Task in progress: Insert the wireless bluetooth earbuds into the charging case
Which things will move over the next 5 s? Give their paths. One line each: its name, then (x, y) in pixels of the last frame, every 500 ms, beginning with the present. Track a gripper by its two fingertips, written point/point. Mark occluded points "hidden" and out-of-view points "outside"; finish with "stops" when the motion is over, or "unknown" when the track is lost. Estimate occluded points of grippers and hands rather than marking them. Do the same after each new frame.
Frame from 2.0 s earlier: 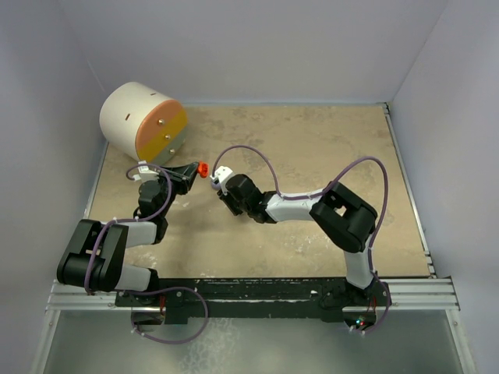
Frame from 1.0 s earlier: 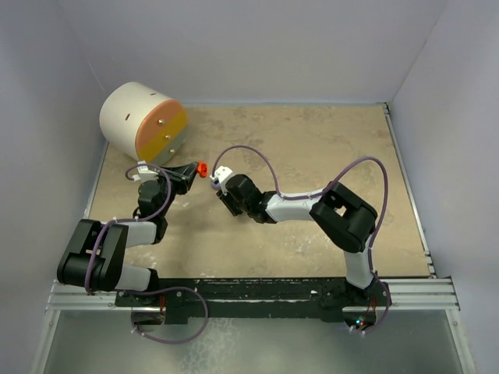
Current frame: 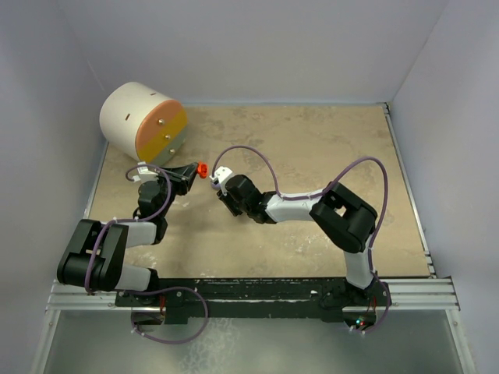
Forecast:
robot's right gripper: (229, 204)/(233, 200) (231, 203)/(233, 201) (229, 204)/(237, 196) (227, 206)/(235, 198) (230, 206)/(239, 198) (234, 207)/(243, 200) (237, 204)/(246, 197) (236, 201)/(245, 194) (236, 199)/(245, 192) (236, 200)/(243, 193) (235, 200)/(241, 195)

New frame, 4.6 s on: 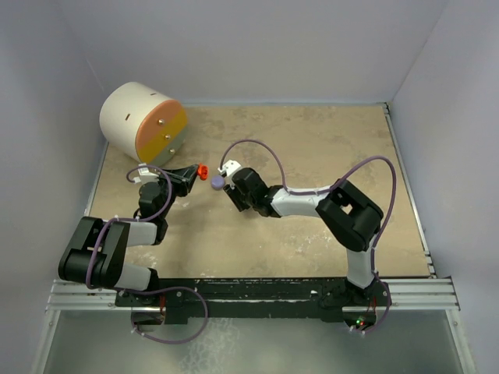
orange charging case: (203, 171) (203, 172) (203, 172) (203, 172) (203, 173) (203, 172) (207, 167) (211, 163) (218, 164) stops
robot's left gripper: (197, 169)/(197, 166) (197, 169)/(197, 166) (197, 170)/(197, 167) (197, 170)/(197, 167) (197, 170)/(197, 167) (197, 170)/(197, 167) (201, 168)/(200, 165) (207, 160)/(206, 157) (214, 160)/(213, 157) stops
robot's right gripper: (235, 200)/(242, 194) (235, 200)/(241, 195) (235, 203)/(240, 198) (234, 204)/(239, 199) (235, 202)/(238, 200) (237, 186)/(240, 184) (233, 158)/(235, 157) (224, 160)/(225, 159) (223, 157)/(224, 156) stops

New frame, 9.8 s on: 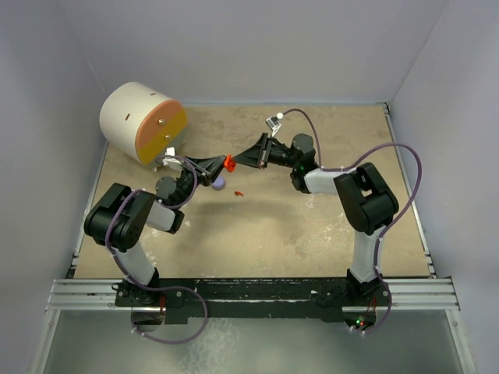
orange charging case: (229, 163) (228, 153) (228, 151) (228, 149) (229, 147) stops
orange earbud: (232, 162) (232, 151) (231, 148) (231, 146) (232, 145) (233, 145) stops
robot's left gripper: (225, 159)/(224, 156) (224, 149)/(223, 147) (223, 146)/(222, 143) (224, 146)/(223, 144) (224, 145)/(223, 142) (225, 143)/(223, 140) (225, 143)/(223, 140) (225, 145)/(224, 142) (226, 145)/(224, 142) (225, 149)/(224, 146) (228, 144)/(226, 141)
robot's right gripper: (234, 158)/(234, 159) (233, 148)/(233, 149) (232, 144)/(232, 144) (232, 143)/(233, 144) (233, 141)/(234, 142) (235, 139)/(236, 140) (236, 138)/(237, 140) (240, 136)/(242, 139) (257, 120)/(265, 122) (255, 143)/(268, 142) (244, 154)/(261, 151)

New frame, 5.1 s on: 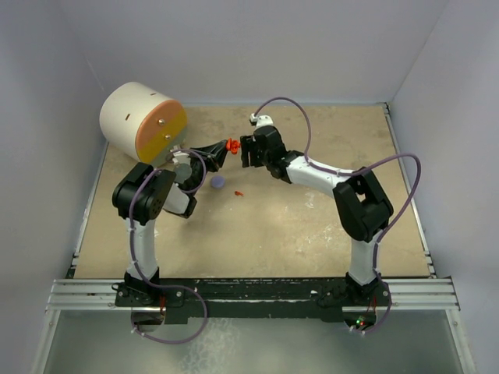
orange charging case: (232, 146) (233, 147) (234, 148) (234, 149) (235, 150) (235, 150) (224, 154) (215, 164) (212, 166) stops
orange earbud: (236, 143) (237, 145) (237, 146) (237, 147) (238, 147) (239, 148) (227, 152) (218, 162) (215, 163) stops
robot's left gripper: (228, 144)/(227, 142) (230, 147)/(228, 144) (231, 148)/(229, 145) (231, 148)/(230, 145) (231, 148)/(230, 145) (231, 148)/(230, 146) (220, 152)/(219, 149) (211, 162)/(209, 159) (209, 165)/(207, 162) (206, 165)/(205, 162) (205, 166)/(203, 163)
robot's right gripper: (243, 157)/(260, 153) (241, 152)/(258, 148) (242, 153)/(259, 150) (242, 153)/(259, 149) (242, 150)/(259, 147) (246, 150)/(263, 147) (243, 157)/(259, 153) (234, 183)/(245, 177) (231, 185)/(240, 179) (232, 189)/(241, 183) (233, 193)/(241, 187)

